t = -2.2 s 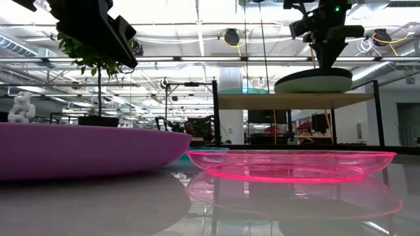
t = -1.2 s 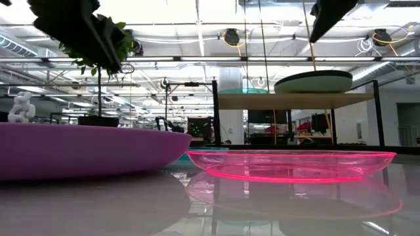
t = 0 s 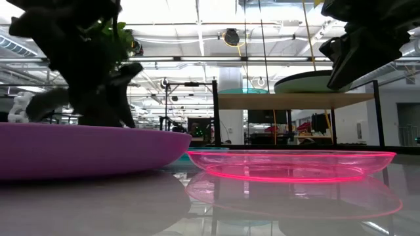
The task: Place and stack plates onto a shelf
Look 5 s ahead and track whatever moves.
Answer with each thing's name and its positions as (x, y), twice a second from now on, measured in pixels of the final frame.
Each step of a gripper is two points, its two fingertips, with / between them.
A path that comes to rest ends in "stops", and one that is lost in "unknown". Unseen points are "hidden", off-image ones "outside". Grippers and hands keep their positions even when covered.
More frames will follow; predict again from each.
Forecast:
translucent teal plate: (176, 155) (177, 155) (182, 148) (192, 130) (221, 102) (246, 53) (247, 44) (250, 58) (244, 68) (240, 72) (243, 82)
robot's left gripper: (133, 129)/(125, 135) (145, 151)/(137, 158) (144, 156)/(143, 157) (161, 141)/(161, 142) (186, 105)/(185, 105) (219, 62)/(218, 62) (230, 53)/(230, 53) (239, 66)/(239, 66) (233, 76)/(233, 76) stops

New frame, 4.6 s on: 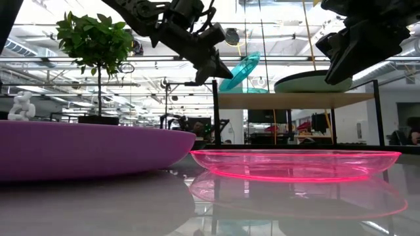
translucent teal plate: (240, 73) (243, 85) (243, 94) stops
purple plate: (85, 151) (85, 151) (85, 151) (85, 151) (85, 151) (85, 151) (85, 151) (85, 151) (87, 150) (111, 128) (139, 101)
robot's left gripper: (232, 77)/(232, 77) (231, 75)/(232, 78) (232, 68)/(232, 70) (197, 70)/(194, 69) (136, 78)/(127, 75) outside outside outside outside (13, 142)/(11, 143) (83, 101)/(81, 102)
robot's right gripper: (327, 89)/(324, 90) (327, 89)/(324, 90) (325, 87)/(322, 87) (319, 79)/(317, 81) (319, 76)/(317, 78) (319, 76)/(317, 78) (319, 75)/(316, 77) (319, 75)/(316, 77) (319, 76)/(316, 77) (302, 45)/(298, 48) (238, 47)/(227, 54)

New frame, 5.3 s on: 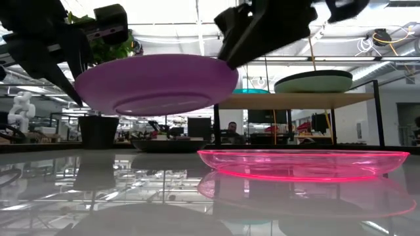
purple plate: (156, 85) (163, 84) (188, 91) (254, 47) (271, 53) (289, 59) (301, 64) (308, 69) (310, 71) (312, 73) (312, 77)
robot's left gripper: (84, 102)/(82, 103) (87, 100)/(84, 101) (135, 68)/(109, 82) outside (180, 44)/(178, 43) (177, 60)/(177, 58) (170, 71)/(171, 68) (170, 71)/(171, 68) (170, 71)/(171, 68) (170, 84)/(165, 81) (170, 71)/(140, 70)
robot's right gripper: (225, 77)/(214, 78) (222, 90)/(221, 90) (222, 93)/(222, 93) (283, 39)/(283, 39) (296, 32)/(296, 32) (300, 56)/(300, 56) (307, 64)/(307, 64) (309, 67)/(309, 67) (311, 70)/(311, 70) (311, 69)/(311, 69) (305, 42)/(304, 44)

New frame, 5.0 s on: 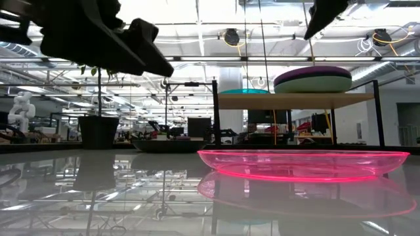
translucent pink plate: (303, 165) (303, 165) (304, 166) (298, 147) (287, 114) (274, 84) (260, 56) (251, 41) (248, 61) (243, 77) (242, 81)
robot's left gripper: (170, 71)/(140, 70) (177, 93)/(138, 107) (214, 135)/(190, 161) (202, 168)/(198, 171) (212, 148)/(212, 148) (227, 71)/(227, 71) (234, 68)/(234, 68) (239, 47)/(239, 47) (239, 64)/(239, 64) (239, 78)/(239, 78) (235, 82)/(235, 82)
robot's right gripper: (305, 42)/(304, 44) (304, 21)/(301, 26) (315, 27)/(312, 30) (312, 25)/(310, 28) (310, 22)/(308, 26) (310, 22)/(308, 26) (311, 20)/(308, 24) stops

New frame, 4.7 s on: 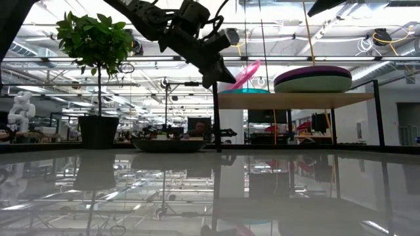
translucent pink plate: (240, 78) (243, 84) (245, 87) (245, 90) stops
robot's left gripper: (235, 81)/(235, 81) (234, 83)/(234, 83) (236, 78)/(236, 81) (214, 53)/(214, 55) (133, 55)/(124, 52) outside outside outside outside (58, 80)/(57, 80) (170, 49)/(170, 49)
robot's right gripper: (310, 19)/(307, 22) (310, 19)/(307, 22) (310, 19)/(307, 22) (311, 26)/(307, 29) (307, 11)/(302, 17) outside/(305, 8) outside outside outside outside (242, 23)/(246, 28)

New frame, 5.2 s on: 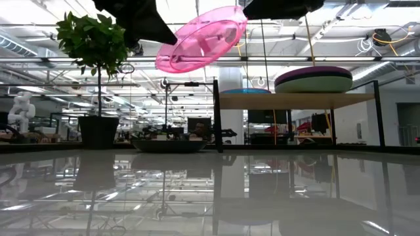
translucent pink plate: (201, 39) (215, 49) (222, 48) (223, 49) (230, 36) (238, 27) (239, 49) (239, 71) (243, 84) (245, 91) (245, 91)
robot's left gripper: (176, 43)/(176, 43) (184, 45)/(184, 45) (187, 43)/(187, 43) (185, 41)/(186, 38) (172, 23)/(179, 16) (165, 37)/(169, 36) (165, 69)/(168, 73) (165, 75)/(168, 79) (168, 75)/(169, 78) (159, 103)/(157, 109) (161, 132)/(157, 140)
robot's right gripper: (244, 21)/(246, 24) (243, 37)/(248, 41) (249, 43)/(249, 43) (249, 43)/(249, 43) (255, 26)/(256, 26) (260, 22)/(261, 22) (259, 56)/(259, 56) (258, 69)/(258, 69) (259, 69)/(262, 72) (257, 36)/(262, 41) (262, 33)/(261, 40)

